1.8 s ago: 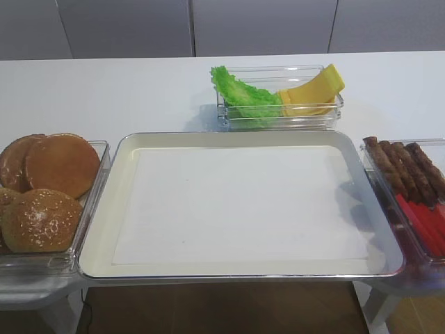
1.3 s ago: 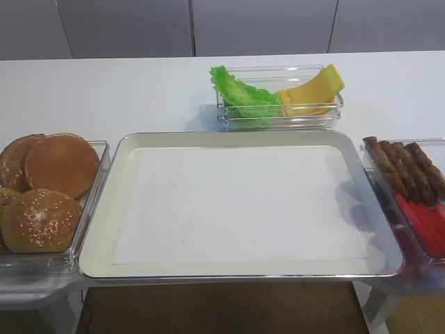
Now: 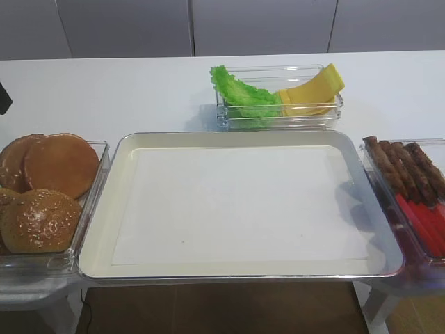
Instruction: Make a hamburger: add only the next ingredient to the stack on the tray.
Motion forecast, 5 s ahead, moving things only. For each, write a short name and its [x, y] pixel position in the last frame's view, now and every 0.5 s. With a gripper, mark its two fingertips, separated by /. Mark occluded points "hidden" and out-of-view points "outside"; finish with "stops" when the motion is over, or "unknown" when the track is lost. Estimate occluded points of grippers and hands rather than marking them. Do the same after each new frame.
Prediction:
plain bottom bun half: [26, 165] [26, 165] [26, 165] [27, 165] [27, 164] [27, 164] [28, 157] [30, 126] [34, 71] [95, 84] [174, 138]
black robot gripper: [8, 108]/[0, 115] [15, 122]/[1, 126] [22, 136]/[1, 137] [28, 145]/[6, 143] [30, 146]/[17, 144] [31, 146]/[24, 144] [29, 139]/[21, 137] [18, 104]/[11, 102] [15, 46]/[10, 45] [88, 59]/[80, 58] [187, 115]/[175, 114]

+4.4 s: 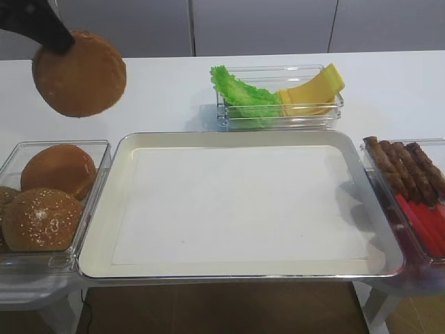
plain bottom bun half: [79, 74] [158, 127] [203, 144] [214, 153] [219, 165] [225, 177] [231, 189] [237, 199] stops
black robot gripper: [68, 48]/[61, 47] [167, 104]/[156, 103] [241, 149]/[208, 152] [255, 165]/[228, 161] [256, 174]/[241, 161] [265, 189]/[249, 183] [274, 205]/[257, 205] [275, 209]/[256, 216] [223, 129]/[197, 144] [89, 69]/[54, 69] outside

